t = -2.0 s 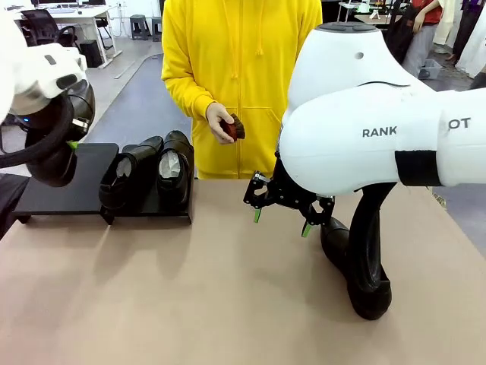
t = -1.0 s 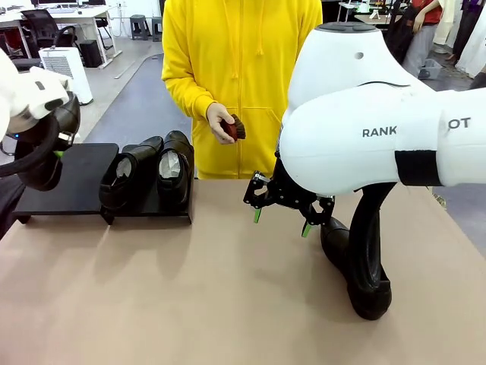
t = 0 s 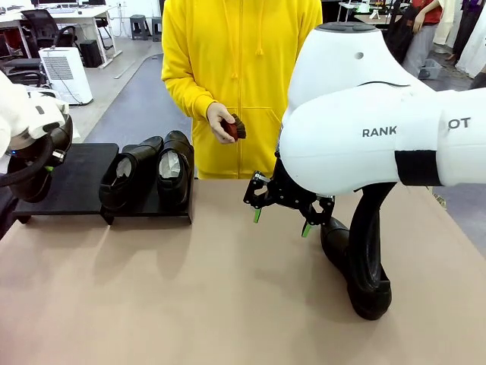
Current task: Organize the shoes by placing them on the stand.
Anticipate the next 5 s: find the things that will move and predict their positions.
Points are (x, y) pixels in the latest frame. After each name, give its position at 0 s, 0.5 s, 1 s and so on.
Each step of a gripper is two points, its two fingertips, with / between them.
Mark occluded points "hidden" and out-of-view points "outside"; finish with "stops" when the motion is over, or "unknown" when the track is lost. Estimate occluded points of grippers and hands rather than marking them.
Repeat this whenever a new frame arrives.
black leather shoe: (41, 158) (44, 163) (46, 167) stops
robot's left gripper: (50, 167)/(49, 166) (54, 170)/(52, 169) (58, 172)/(47, 168) (53, 156)/(33, 153) (58, 165)/(39, 161) (59, 158)/(40, 154) (63, 157)/(41, 155) (82, 187)/(62, 186) (86, 182)/(65, 181) stops
robot's right gripper: (302, 233)/(258, 219) (302, 233)/(258, 219) (302, 233)/(258, 219) (302, 233)/(258, 219) (302, 233)/(258, 219) (302, 233)/(258, 219) (309, 236)/(265, 223) (357, 233)/(312, 235) (354, 240)/(310, 243) (360, 262)/(318, 265) (355, 276)/(316, 277)

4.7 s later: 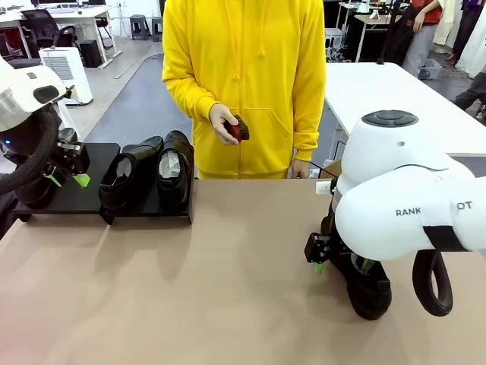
black leather shoe: (356, 268) (355, 268) (356, 269) (359, 269) (303, 279) (244, 289) (234, 289) (231, 295) stops
robot's right gripper: (358, 267)/(318, 269) (351, 278)/(318, 278) (344, 277)/(331, 277) (347, 277)/(345, 277) (290, 260)/(288, 260) (227, 296)/(225, 296) (221, 296)/(215, 296) (232, 289)/(203, 290) (251, 284)/(203, 287) (246, 284)/(199, 285) (247, 282)/(201, 284)

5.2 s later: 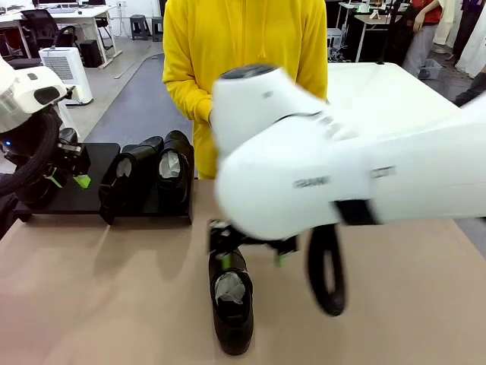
black leather shoe: (231, 295) (231, 295) (231, 295) (231, 295) (231, 295) (231, 295) (231, 295) (231, 295) (230, 295) (229, 297) (183, 230)
robot's left gripper: (86, 184)/(65, 183) (110, 225)/(87, 225) (143, 263)/(117, 268) (192, 296)/(167, 300) (215, 304)/(190, 307) (229, 291)/(205, 296) (228, 294)/(205, 298) (222, 296)/(200, 299) (214, 299)/(212, 299) (213, 298)/(211, 298) (168, 231)/(167, 230)
robot's right gripper: (271, 267)/(225, 267) (390, 266)/(342, 247) (383, 266)/(335, 248) stops

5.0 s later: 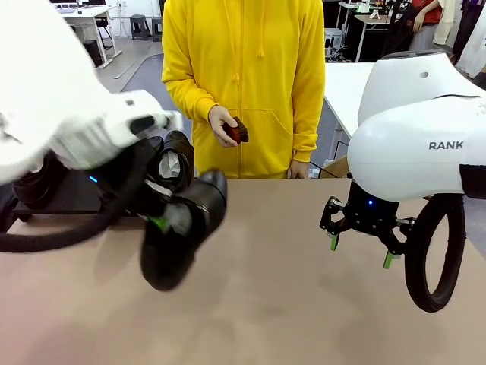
black leather shoe: (183, 230) (128, 167) (103, 151) (79, 135) (83, 148) (85, 157) (85, 165) (84, 172) stops
robot's left gripper: (168, 231)/(167, 230) (106, 169)/(105, 169) (111, 173)/(110, 173) (54, 137)/(52, 137) (60, 155)/(59, 155) (66, 160)/(65, 160) (69, 165)/(67, 166) (76, 161)/(56, 162) (73, 142)/(34, 142) (61, 144)/(18, 146) (64, 143)/(22, 145)

